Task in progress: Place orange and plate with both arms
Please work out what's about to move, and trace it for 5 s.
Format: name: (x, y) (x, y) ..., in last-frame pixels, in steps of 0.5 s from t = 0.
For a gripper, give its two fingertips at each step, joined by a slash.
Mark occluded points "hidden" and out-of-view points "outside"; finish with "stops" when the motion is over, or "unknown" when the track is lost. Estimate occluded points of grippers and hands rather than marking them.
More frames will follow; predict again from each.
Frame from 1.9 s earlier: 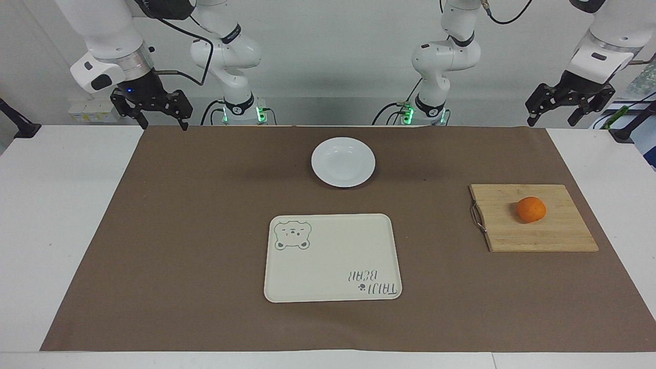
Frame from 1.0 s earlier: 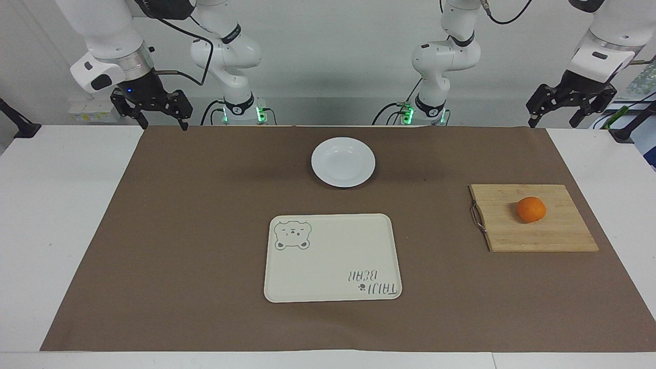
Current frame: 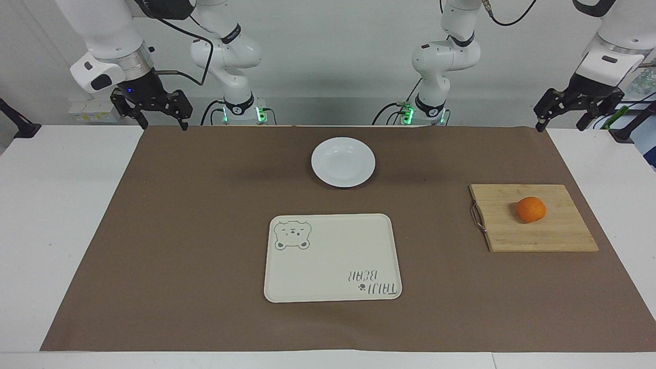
orange: (531, 209) (531, 209) (531, 209) (531, 209) (531, 209) (532, 210) (532, 210) (534, 207) (531, 194) (474, 169) (409, 156)
robot's left gripper: (541, 129)/(579, 127) (556, 161)/(591, 158) (546, 194)/(579, 190) (538, 206)/(568, 202) (525, 215)/(551, 211) (519, 217)/(545, 213) (520, 216)/(541, 213) (522, 215)/(544, 211) (519, 198)/(543, 196) (460, 172)/(485, 173) (394, 159)/(417, 158)

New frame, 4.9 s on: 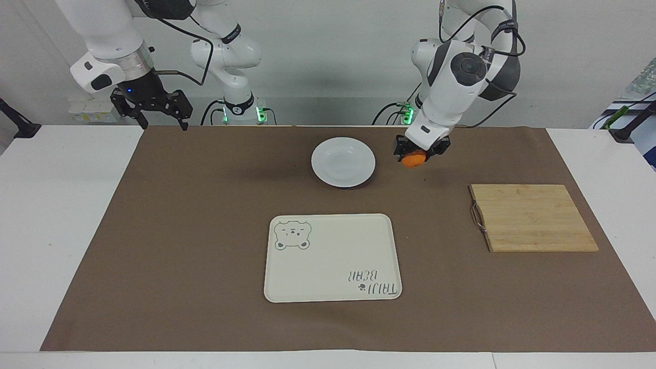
orange: (413, 157) (374, 151) (349, 159) (351, 159) (352, 159) (353, 158) stops
robot's left gripper: (399, 160)/(423, 160) (361, 154)/(383, 155) (336, 163)/(357, 163) (340, 164)/(360, 163) (338, 164)/(358, 164) (338, 163)/(363, 162) (344, 156)/(369, 154) (379, 152)/(407, 148) (438, 156)/(469, 154) (489, 150)/(521, 148) (510, 130)/(545, 128)
robot's right gripper: (147, 126)/(184, 127) (147, 126)/(184, 127) (147, 126)/(184, 127) (147, 126)/(184, 127) (147, 126)/(184, 127) (147, 126)/(184, 127) (147, 126)/(184, 127) (147, 126)/(184, 128) (170, 131)/(205, 127) (207, 146)/(237, 138) (252, 162)/(277, 153)

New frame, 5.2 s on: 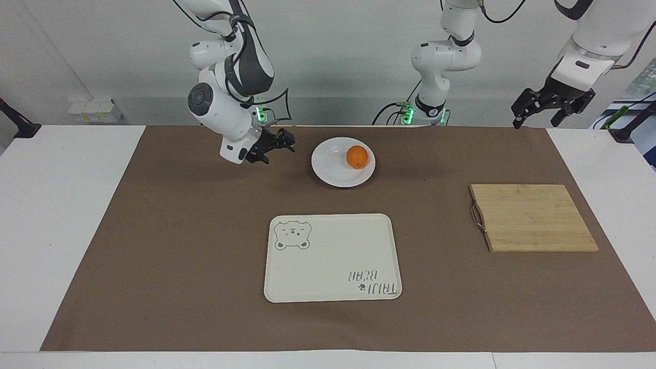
orange: (357, 157) (357, 157) (357, 157) (357, 157) (357, 154) (336, 143) (341, 155) (353, 188) (353, 215) (350, 236) (353, 254)
white plate: (343, 162) (343, 162) (343, 162) (344, 162) (346, 159) (344, 154) (344, 169) (339, 197) (338, 224) (335, 246) (335, 259)
robot's right gripper: (269, 161)/(292, 150) (294, 165)/(313, 150) (306, 169)/(322, 154) (313, 166)/(328, 152) (323, 161)/(326, 159) (322, 160)/(323, 159) (321, 168)/(323, 167) (315, 191)/(317, 191) (315, 213)/(317, 213) (314, 239)/(316, 239) (305, 242)/(316, 244)

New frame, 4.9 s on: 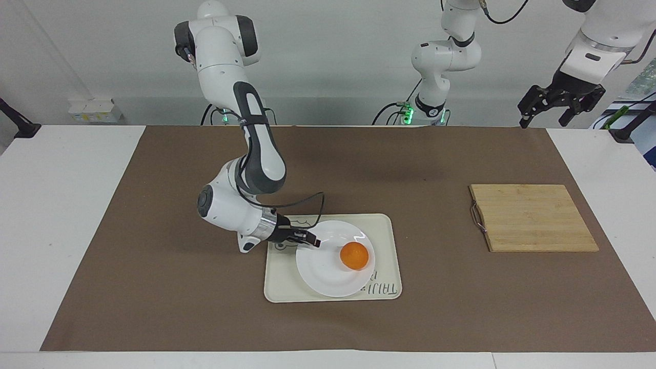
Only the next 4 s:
orange: (354, 255) (348, 246) (346, 245) stops
robot's right gripper: (307, 242)/(317, 244) (270, 233)/(297, 230) (228, 218)/(262, 215) (199, 187)/(237, 183) (172, 163)/(210, 161) (171, 156)/(209, 155) (173, 146)/(211, 146) (172, 145)/(209, 145) (175, 140)/(212, 140)

